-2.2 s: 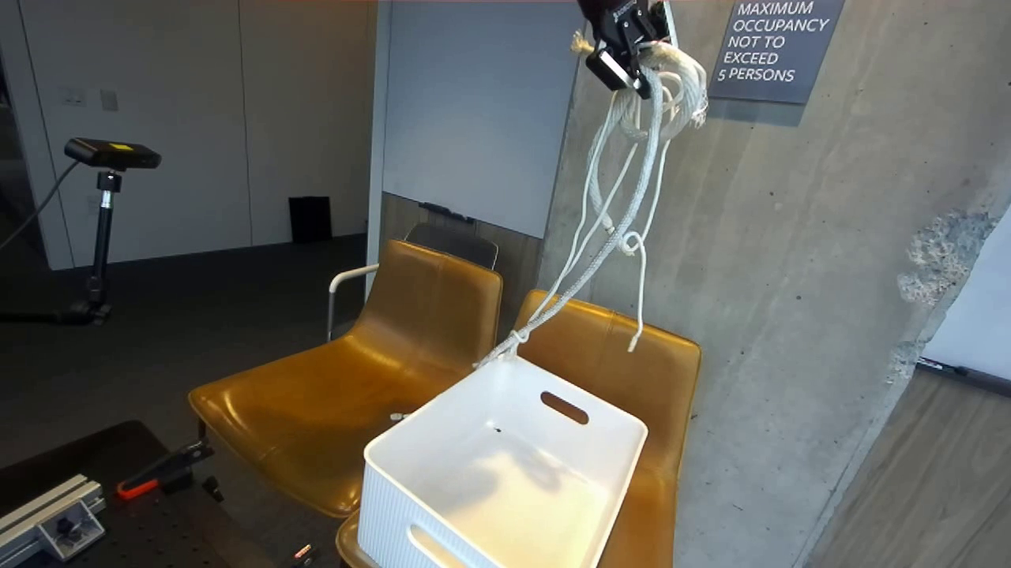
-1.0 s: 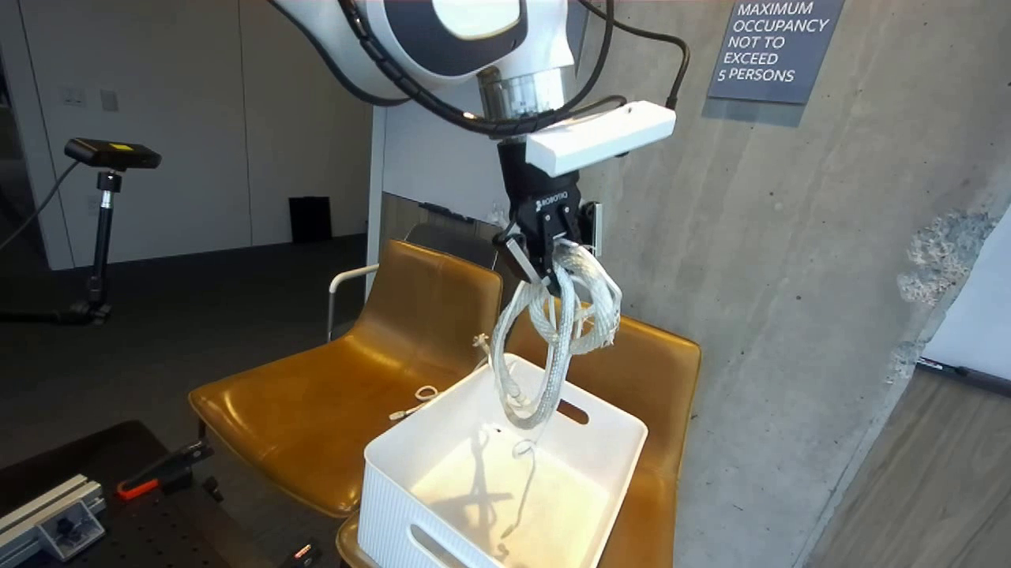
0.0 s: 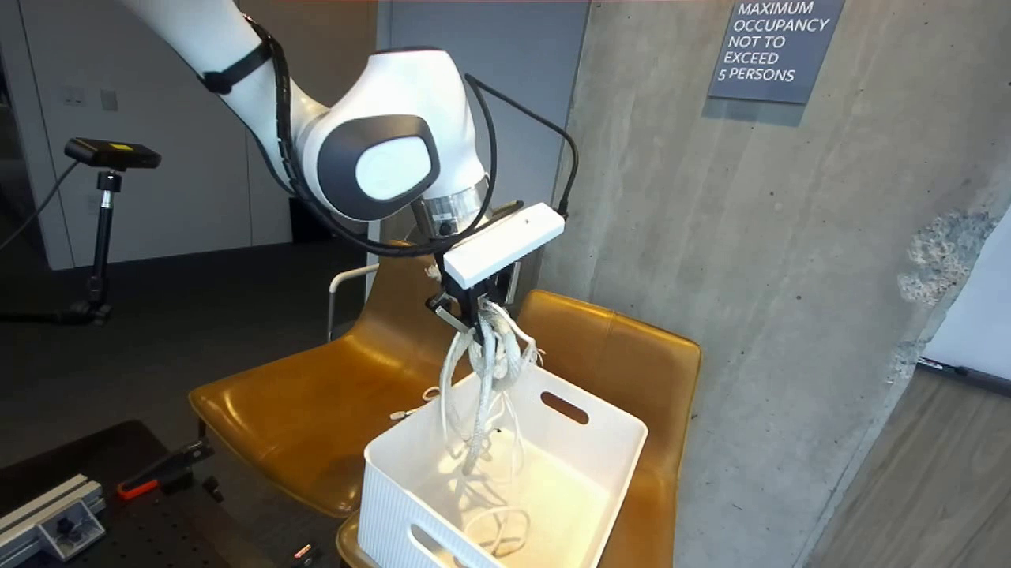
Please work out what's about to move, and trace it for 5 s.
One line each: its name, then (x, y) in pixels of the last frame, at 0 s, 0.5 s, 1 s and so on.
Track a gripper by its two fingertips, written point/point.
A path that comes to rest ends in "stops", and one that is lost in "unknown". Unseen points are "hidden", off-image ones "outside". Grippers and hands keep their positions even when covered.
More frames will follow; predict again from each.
thick coiled white rope: (499, 357) (487, 452) (497, 466) stops
thin white rope: (482, 437) (481, 460) stops
grey braided cord: (477, 398) (491, 461) (506, 481) stops
gripper: (498, 331)/(483, 341) (508, 343)/(474, 363) (501, 317)/(468, 337) (494, 321)/(464, 339) (469, 336)/(443, 353) (463, 360)/(441, 378) (473, 389)/(453, 410) (472, 386)/(453, 408) (464, 382)/(449, 402) (462, 397)/(457, 404) (464, 405)/(463, 405)

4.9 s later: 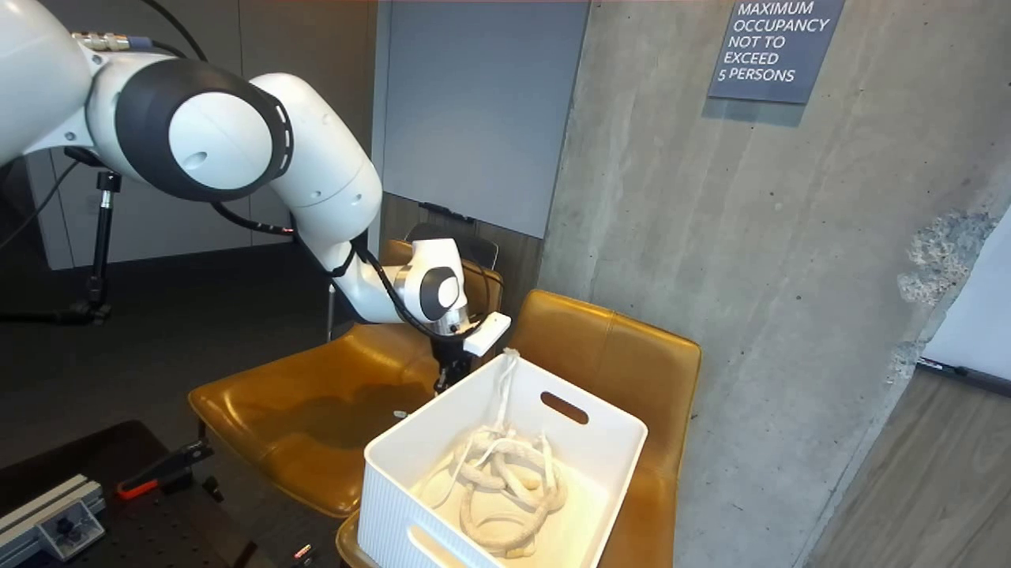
thick coiled white rope: (499, 470) (499, 470) (499, 470) (504, 478) (509, 486) (509, 494) stops
thin white rope: (483, 461) (488, 444) (491, 426) (489, 435) (487, 443) (461, 414) (465, 426) (486, 459) (496, 488) (499, 499) (500, 499)
grey braided cord: (510, 486) (510, 486) (510, 486) (517, 493) (523, 500) (521, 507) stops
gripper: (463, 408)/(462, 408) (459, 341)/(459, 342) (492, 299)/(491, 300) (531, 334)/(530, 336) (500, 326)/(497, 328) (416, 213)/(413, 214) (485, 264)/(483, 265) (532, 322)/(530, 323) (542, 389)/(532, 393) (586, 390)/(549, 400) (568, 429)/(522, 441)

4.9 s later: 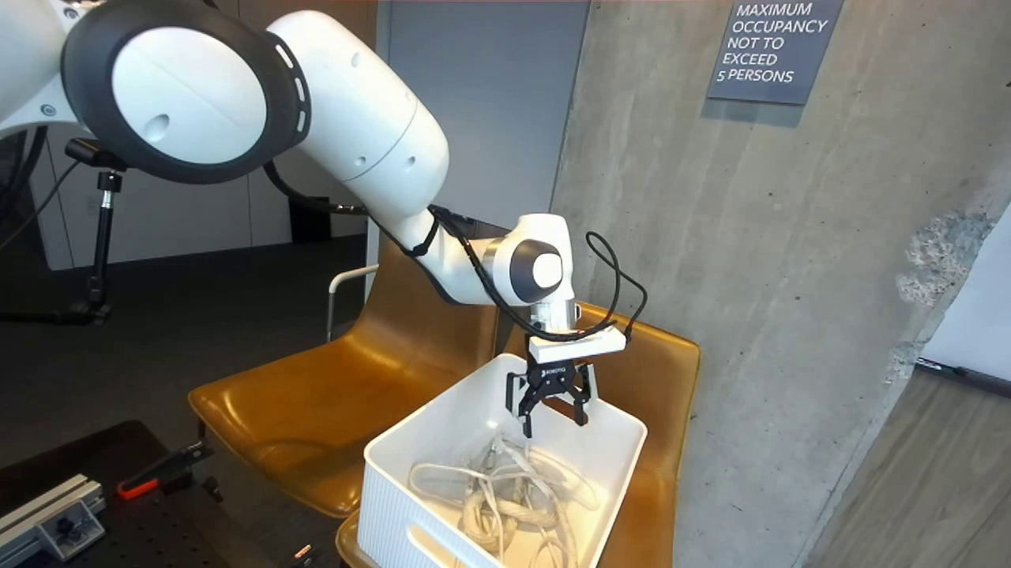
thick coiled white rope: (509, 497) (507, 501) (504, 505) (499, 503) (484, 481) (493, 400) (485, 291) (433, 229) (365, 217) (304, 228) (353, 256)
thin white rope: (499, 499) (505, 505) (509, 510) (507, 509) (504, 498) (500, 462) (496, 409) (483, 382) (480, 426) (487, 458) (487, 458)
gripper: (578, 423)/(531, 435) (525, 472)/(478, 488) (520, 518)/(472, 535) (504, 525)/(485, 532) (487, 470)/(486, 470) (495, 380)/(495, 380) (491, 279)/(491, 279) (430, 215)/(430, 215) (366, 208)/(366, 208) (299, 211)/(299, 211) (345, 231)/(345, 231)

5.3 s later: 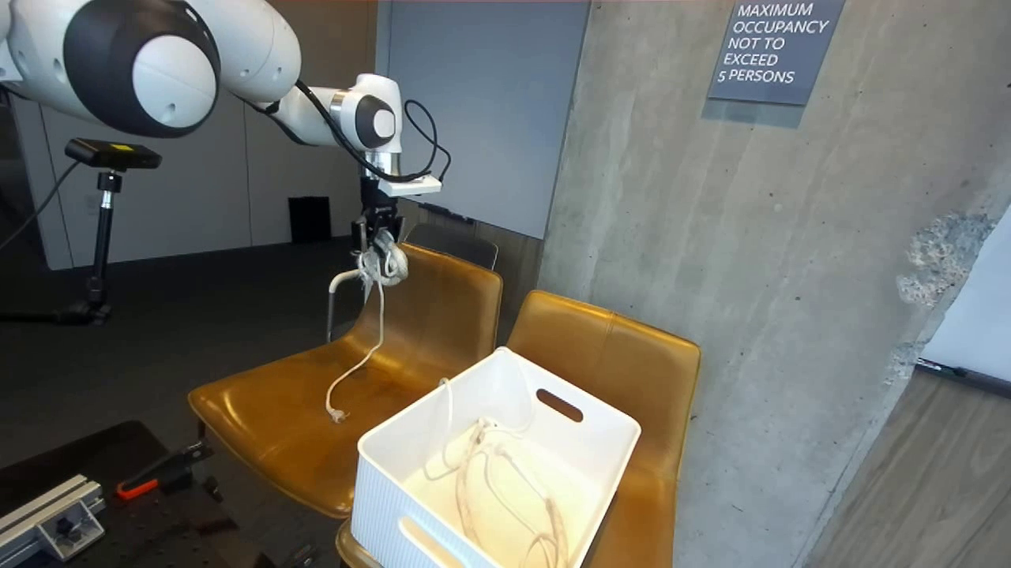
thick coiled white rope: (379, 271) (376, 280) (381, 300) (380, 326) (381, 350) (385, 377) (387, 393) stops
gripper: (382, 258)/(382, 258) (377, 270)/(377, 270) (384, 287)/(384, 287) (387, 315)/(387, 315) (367, 337)/(367, 337) (407, 302)/(393, 312) (430, 272)/(399, 291) (479, 298)/(441, 310) (472, 333)/(430, 340) (469, 397)/(417, 408) (473, 402)/(421, 419)

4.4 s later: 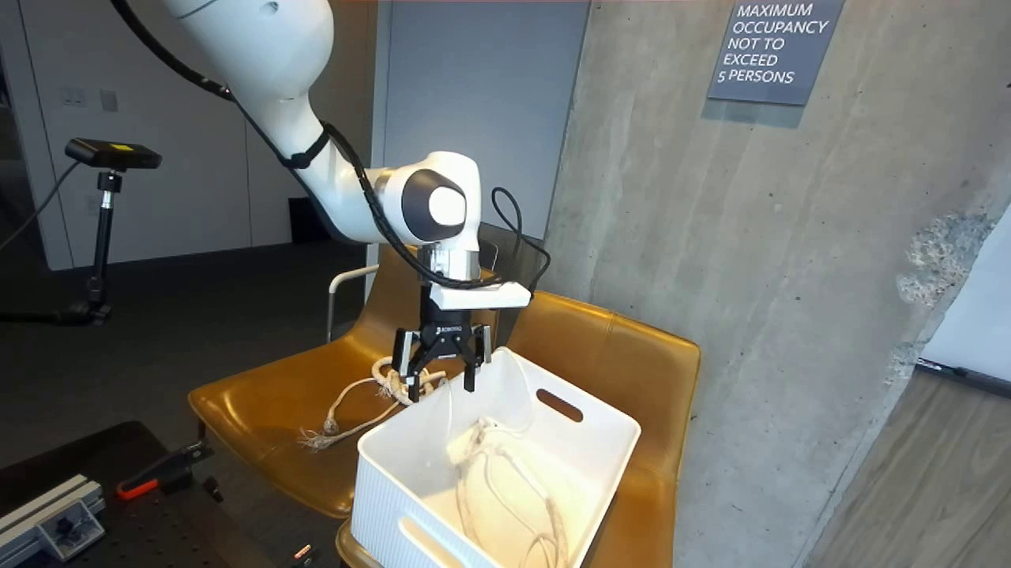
thin white rope: (487, 458) (487, 458) (487, 458) (487, 457) (491, 452) (496, 446) (496, 424) (472, 367) (441, 329) (405, 323) (367, 322)
gripper: (469, 389)/(419, 399) (472, 403)/(418, 420) (477, 397)/(426, 417) (484, 396)/(435, 414) (489, 399)/(460, 409) (490, 403)/(487, 405) (509, 337)/(508, 337) (462, 219)/(460, 219) (376, 186)/(374, 187) (301, 183)/(300, 184) (271, 198)/(270, 199)

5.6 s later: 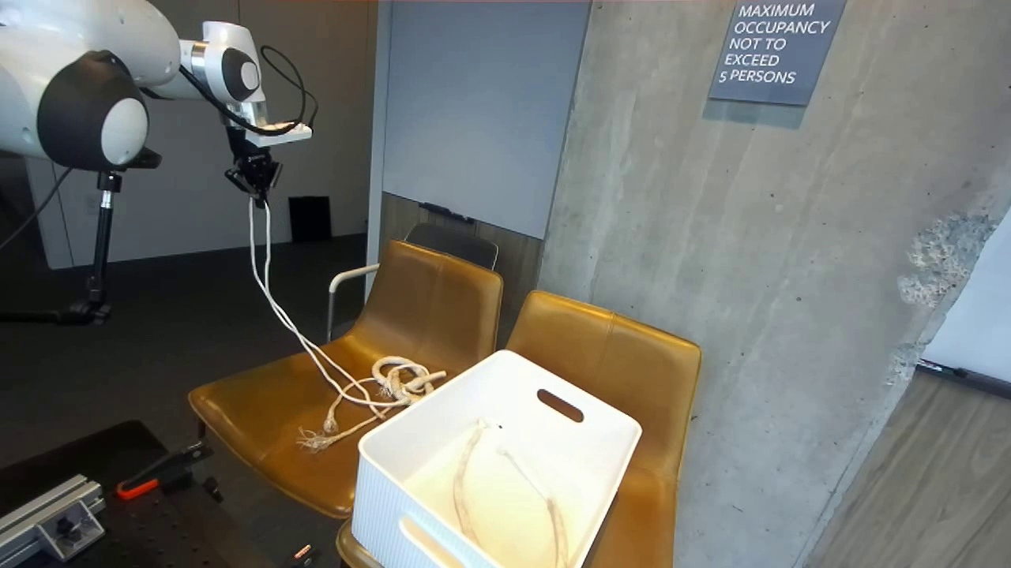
thin white rope: (310, 334) (325, 337) (365, 344) (373, 351) (381, 358) (381, 369) (376, 380) stops
gripper: (267, 204)/(266, 205) (324, 215)/(323, 215) (413, 231)/(411, 232) (445, 256)/(444, 257) (413, 269)/(411, 270) (386, 290)/(385, 291) (370, 322)/(366, 324) (394, 314)/(370, 329) (424, 321)/(386, 343) (482, 317)/(440, 343) (504, 370)/(458, 397)

